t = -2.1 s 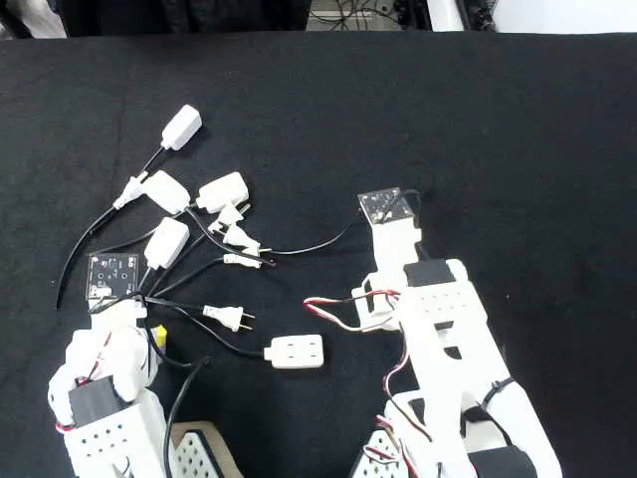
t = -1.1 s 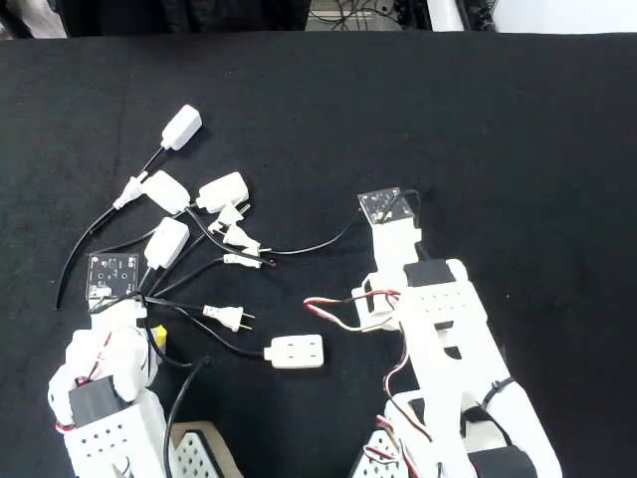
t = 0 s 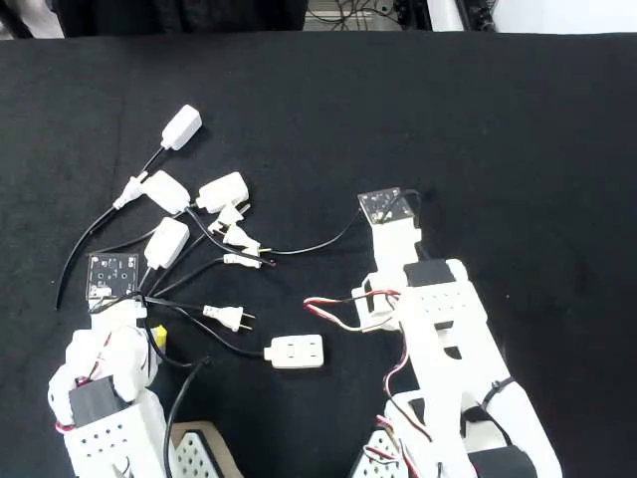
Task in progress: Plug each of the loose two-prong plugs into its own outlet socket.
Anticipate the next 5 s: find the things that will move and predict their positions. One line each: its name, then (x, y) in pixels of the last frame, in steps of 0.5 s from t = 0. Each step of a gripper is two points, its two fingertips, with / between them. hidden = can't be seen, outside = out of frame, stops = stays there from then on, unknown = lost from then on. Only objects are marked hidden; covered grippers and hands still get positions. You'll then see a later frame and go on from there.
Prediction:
left gripper: (157, 339)/(145, 339) (157, 339)/(145, 339) (157, 339)/(145, 339) (157, 339)/(145, 339) (157, 339)/(145, 339) (180, 338)/(168, 337) (189, 340)/(177, 338) (174, 341)/(162, 339) (164, 340)/(152, 339) (155, 321)/(143, 320) (146, 289)/(131, 288)
right gripper: (384, 297)/(396, 294) (384, 297)/(396, 294) (384, 297)/(396, 294) (384, 297)/(396, 294) (385, 292)/(397, 289) (366, 265)/(378, 261) (346, 243)/(358, 239) (348, 239)/(360, 236) (358, 236)/(370, 233) (372, 235)/(384, 232) (372, 235)/(384, 232)

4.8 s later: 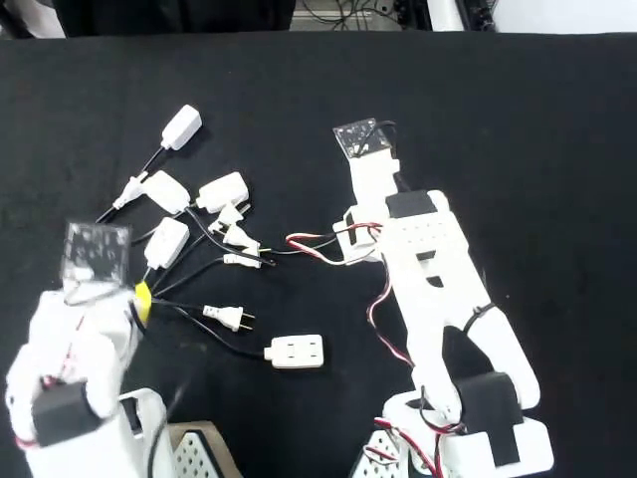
white outlet socket with cord: (166, 244) (166, 244) (166, 244) (166, 244) (166, 244) (166, 244) (168, 250) (172, 261) (177, 268) (166, 261) (157, 256)
left gripper: (143, 295)/(131, 295) (150, 281)/(130, 277) (175, 253)/(145, 247) (189, 248)/(154, 241) (195, 245)/(158, 237) (190, 248)/(155, 239) (186, 256)/(156, 245) (190, 266)/(160, 252) (195, 273)/(165, 256) (182, 260)/(153, 248) (169, 251)/(143, 245)

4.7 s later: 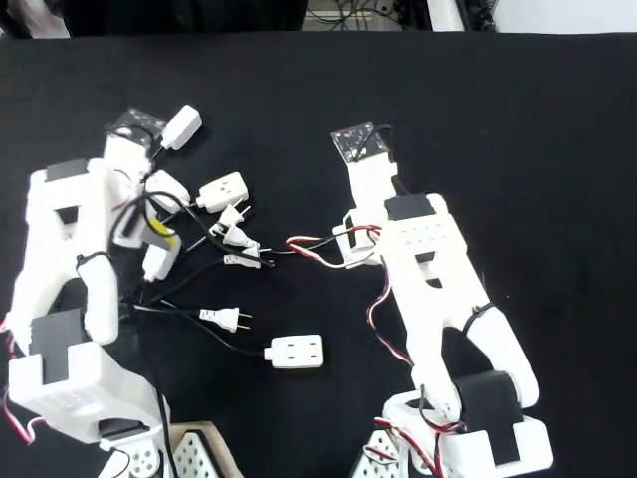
white outlet socket with cord: (160, 257) (155, 256) (150, 255) (145, 254) (139, 261) (133, 265) (128, 267) (124, 269) (126, 270) (128, 256) (116, 232)
white two-prong plug with cord: (222, 318) (222, 318) (222, 318) (222, 318) (222, 318) (222, 318) (222, 318) (222, 318) (218, 317) (212, 317) (209, 317)
left gripper: (175, 253)/(146, 244) (165, 250)/(140, 246) (155, 246)/(134, 248) (145, 243)/(127, 250) (166, 247)/(131, 252) (171, 249)/(128, 256) (166, 250)/(120, 261) (151, 261)/(114, 267) (147, 268)/(116, 267) (145, 264)/(117, 253) (113, 245)/(92, 231)

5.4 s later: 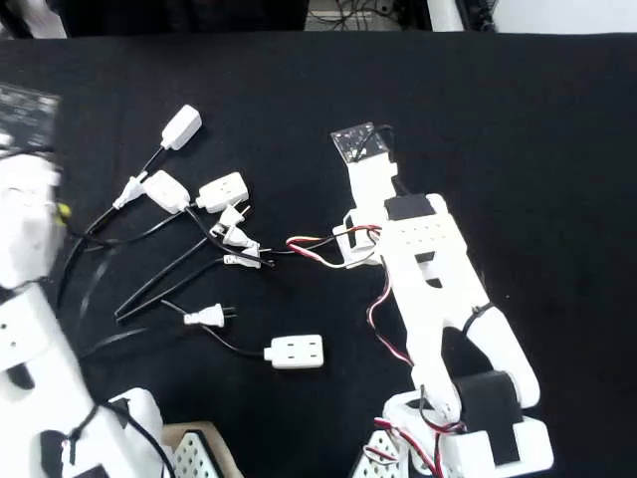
white two-prong plug with cord: (207, 317) (208, 319) (208, 319) (208, 319) (210, 319) (210, 319) (210, 319) (210, 320) (210, 320) (217, 318) (230, 310)
left gripper: (66, 215)/(44, 210) (34, 245)/(0, 231) (97, 342)/(78, 333) (116, 362)/(104, 357) (117, 366)/(106, 361) (108, 369)/(97, 368) (96, 373)/(85, 376) stops
right gripper: (372, 238)/(384, 235) (372, 238)/(384, 235) (301, 275)/(310, 267) (256, 301)/(262, 290) (246, 308)/(251, 295) (228, 316)/(233, 299) (219, 321)/(226, 298) (216, 326)/(222, 302) (212, 330)/(217, 306) (219, 326)/(223, 307) (233, 318)/(238, 300)

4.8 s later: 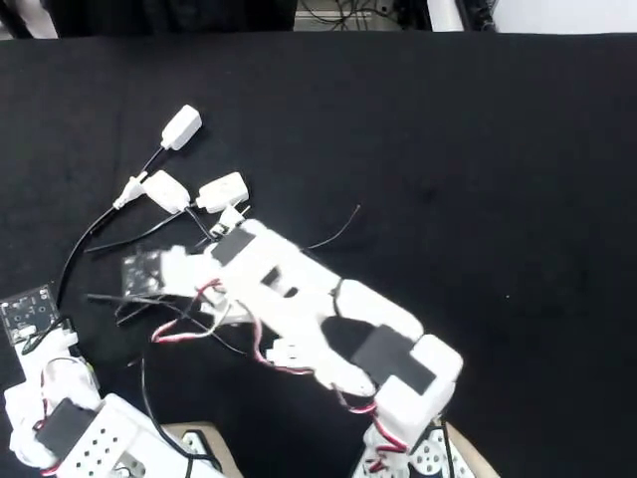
white two-prong plug with cord: (227, 312) (235, 307) (238, 312) (236, 323) (236, 323) (236, 324) (236, 325) (238, 327) (240, 330) (279, 265) (331, 262)
right gripper: (229, 320)/(233, 302) (240, 316)/(245, 298) (244, 317)/(250, 298) (240, 326)/(247, 304) (239, 332)/(245, 309) (238, 333)/(245, 311) (237, 334)/(244, 313) (238, 335)/(242, 316) (240, 337)/(241, 320) (280, 274)/(284, 257) (333, 272)/(338, 254)

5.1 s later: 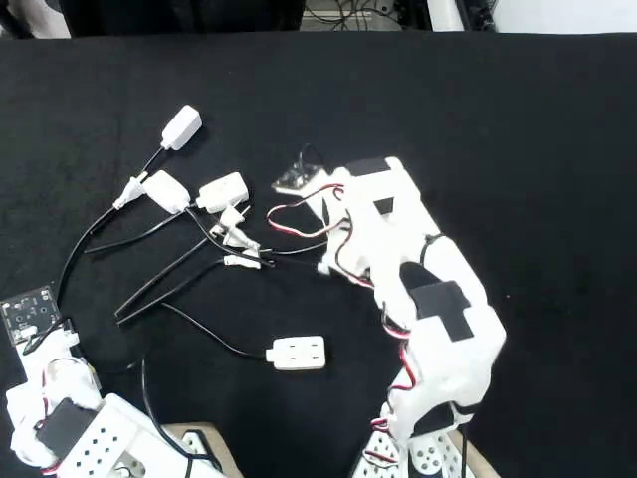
white two-prong plug with cord: (339, 268) (335, 271) (327, 271) (325, 272) (325, 271) (325, 268) hidden hidden hidden hidden hidden
white outlet socket with cord: (297, 354) (297, 354) (297, 354) (297, 354) (297, 354) (297, 354) (297, 354) (297, 354) (297, 354) (296, 359) (294, 370)
left gripper: (94, 376)/(83, 380) (94, 376)/(83, 380) (94, 376)/(83, 380) (94, 376)/(83, 380) (94, 376)/(83, 380) (98, 373)/(87, 377) (121, 357)/(109, 357) (193, 340)/(182, 334) (268, 324)/(257, 314) (296, 333)/(284, 326) (303, 352)/(293, 349)
right gripper: (341, 278)/(346, 260) (338, 281)/(343, 263) (329, 280)/(336, 261) (324, 282)/(333, 258) (325, 282)/(332, 260) (332, 271)/(338, 254) (357, 235)/(368, 224) (402, 234)/(417, 229) (436, 239)/(451, 237) (444, 237)/(460, 237) (447, 238)/(463, 238)

